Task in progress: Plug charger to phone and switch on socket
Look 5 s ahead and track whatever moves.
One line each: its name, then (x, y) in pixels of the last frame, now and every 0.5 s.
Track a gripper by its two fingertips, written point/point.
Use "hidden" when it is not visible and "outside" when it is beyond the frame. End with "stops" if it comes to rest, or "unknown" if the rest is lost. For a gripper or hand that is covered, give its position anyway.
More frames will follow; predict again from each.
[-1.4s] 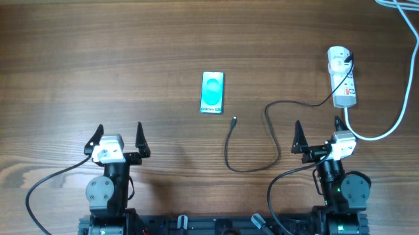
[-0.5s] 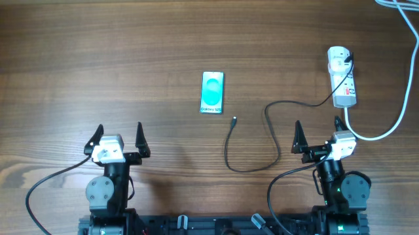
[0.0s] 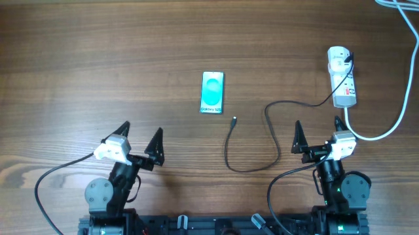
robot's left gripper: (128, 123)/(159, 129) (130, 97)/(162, 109) (173, 78)/(210, 79) (198, 74)/(231, 73) (202, 88)/(231, 89) (198, 92)/(227, 94) (199, 92)/(228, 94) (200, 92)/(228, 94) (199, 92)/(227, 93) (199, 93)/(227, 94) (203, 93)/(224, 94)

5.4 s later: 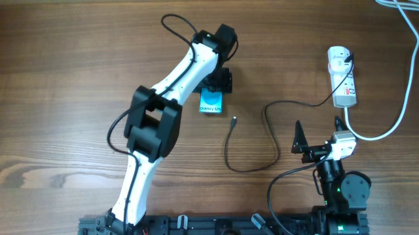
phone with turquoise screen: (211, 92) (215, 93) (215, 93) (215, 93) (215, 93) (215, 93) (214, 93) (213, 95) (216, 99) (222, 94) (214, 71)
robot's left gripper: (202, 92)/(224, 93) (200, 78)/(232, 74) (204, 89)/(234, 88) (201, 87)/(231, 87) (201, 91)/(229, 93) (201, 91)/(229, 93) (203, 91)/(226, 93) (203, 93)/(225, 94) (203, 95)/(225, 95) (215, 97)/(234, 87) (211, 79)/(220, 58)
robot's right gripper: (298, 122)/(335, 118) (298, 122)/(335, 118) (298, 122)/(335, 118) (298, 122)/(335, 118) (298, 122)/(335, 118) (298, 122)/(335, 118) (298, 122)/(335, 118) (298, 122)/(335, 118) (298, 122)/(335, 118) (298, 122)/(335, 118) (284, 129)/(290, 130)

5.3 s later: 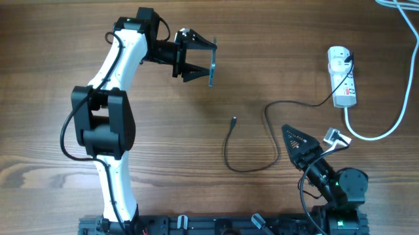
phone with turquoise screen: (213, 62) (212, 61) (211, 59) (211, 58) (211, 58) (211, 58) hidden hidden hidden hidden (228, 50)
robot's left gripper: (212, 71)/(216, 47) (211, 67)/(213, 43) (211, 67)/(213, 43) (211, 67)/(213, 42) (211, 67)/(213, 42) (211, 67)/(213, 42) (211, 67)/(213, 42) (211, 68)/(213, 43) (211, 68)/(213, 42) (211, 70)/(213, 38) (211, 71)/(213, 38)
robot's right gripper: (284, 127)/(285, 134) (283, 128)/(303, 144) (278, 119)/(297, 135) (270, 124)/(291, 137) (269, 134)/(292, 144) (237, 132)/(272, 128) (196, 67)/(234, 66) (205, 63)/(218, 62) (212, 62)/(213, 62) (220, 59)/(221, 59) (230, 57)/(231, 58)

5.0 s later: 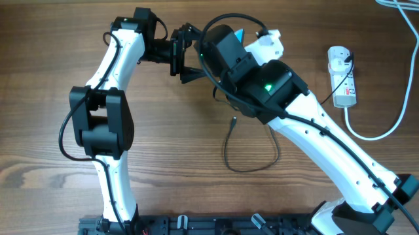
phone with turquoise screen: (228, 50) hidden (219, 64) (218, 62) (217, 61) (202, 62) (173, 70) (168, 73) stops
robot's left gripper: (211, 71)/(213, 38) (211, 70)/(213, 39) (211, 65)/(212, 48) (211, 61)/(212, 52) (211, 58)/(212, 56) (195, 60)/(196, 59) (167, 70)/(167, 69) stops
robot's right gripper: (230, 55)/(230, 56) (220, 63)/(220, 64) (214, 66)/(214, 67) (212, 62)/(212, 65) (208, 48)/(211, 71) (247, 37)/(278, 63) (235, 98)/(258, 104) (228, 124)/(243, 129) (230, 129)/(241, 132) (227, 131)/(238, 134) (233, 130)/(246, 133)

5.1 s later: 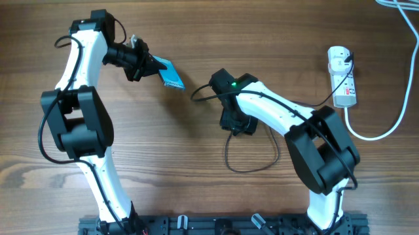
phone with turquoise screen: (168, 72) (168, 73) (168, 73) (168, 73) (168, 73) (175, 71) (187, 66) (199, 62) (202, 59) (206, 56) (213, 54)
black charger cable: (272, 131) (272, 131) (272, 131) (272, 131) (272, 131) (270, 129) (267, 126) (264, 123) (262, 119) (261, 117) (261, 116)
robot's left gripper: (165, 70)/(166, 69) (165, 70)/(166, 69) (165, 71)/(166, 70) (165, 71)/(166, 70) (165, 71)/(166, 70) (166, 71)/(166, 70) (173, 61)/(173, 61) (198, 55)/(198, 55) (201, 59)/(201, 58) (200, 42)/(200, 42) (216, 50)/(217, 49)
robot's right gripper: (233, 129)/(246, 131) (230, 128)/(238, 131) (230, 130)/(235, 132) (230, 130)/(234, 131) (230, 130)/(235, 131) (230, 129)/(234, 130) (228, 125)/(229, 125) (207, 121)/(208, 121) (202, 114)/(202, 113) (204, 111)/(205, 111) (216, 108)/(216, 108)

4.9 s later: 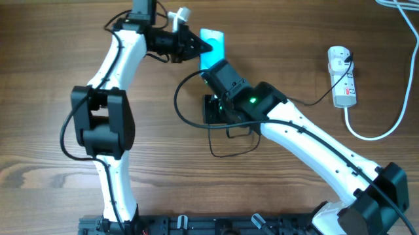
robot's right gripper: (211, 110)/(211, 110) (215, 102)/(215, 102) (213, 100)/(213, 100) stops

